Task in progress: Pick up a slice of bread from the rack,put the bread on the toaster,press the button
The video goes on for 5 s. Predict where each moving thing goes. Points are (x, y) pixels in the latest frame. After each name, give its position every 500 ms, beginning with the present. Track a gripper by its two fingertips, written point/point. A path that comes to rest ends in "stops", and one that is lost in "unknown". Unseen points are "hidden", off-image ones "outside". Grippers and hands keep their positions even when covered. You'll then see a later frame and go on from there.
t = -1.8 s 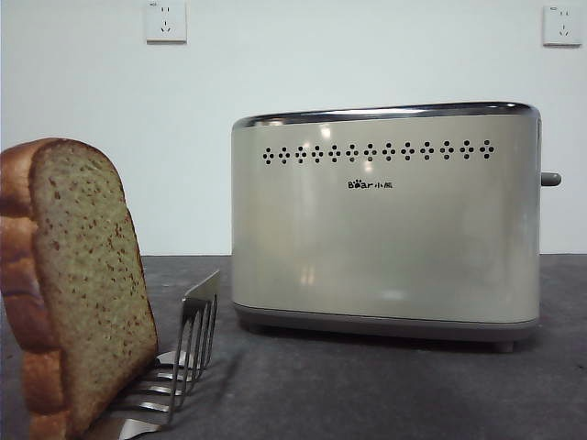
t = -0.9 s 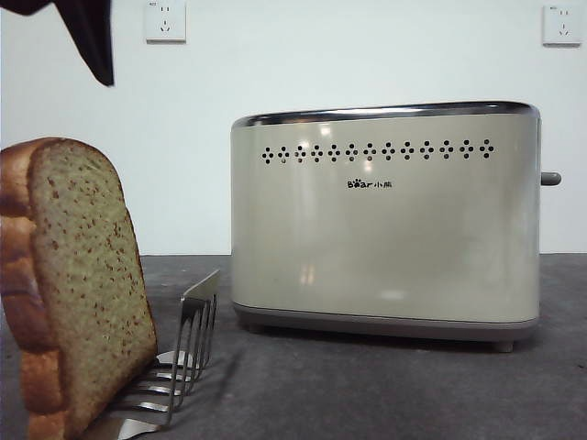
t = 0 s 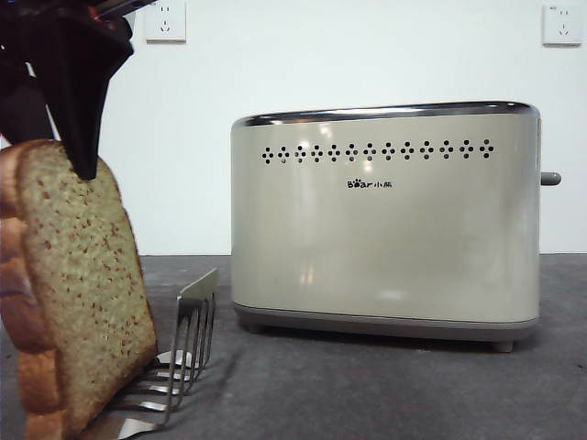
slice of bread: (72, 289) (85, 255) (102, 191) (159, 30) (285, 5) (335, 19) (347, 32) (339, 69) (355, 93) (370, 121) (369, 121)
left gripper: (87, 178)/(44, 174) (92, 148)/(51, 145) (96, 124)/(57, 121) outside outside outside outside (297, 6)/(298, 4) (336, 45)/(337, 40) (364, 75)/(365, 71) (370, 78)/(377, 64)

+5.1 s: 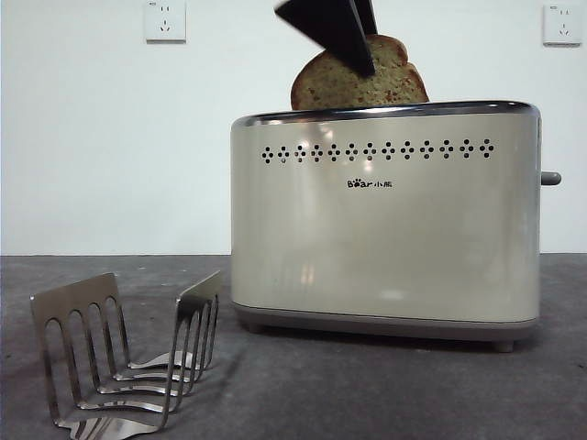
slice of bread: (367, 117) (367, 117) (367, 117) (367, 117) (368, 140) (370, 169) (370, 173) (370, 173) (370, 172) (386, 144) (386, 144)
grey toaster lever: (550, 179) (550, 179) (550, 179) (551, 180) (551, 206) (549, 240) (549, 247) (549, 246) (549, 238) (550, 198) (550, 198)
right gripper: outside outside (566, 112)/(563, 107) (552, 160)/(549, 156) (544, 196)/(541, 192) (541, 230)/(538, 225) (540, 237)/(537, 232) (542, 236)/(540, 231) (552, 230)/(549, 225) (560, 119)/(558, 115) outside

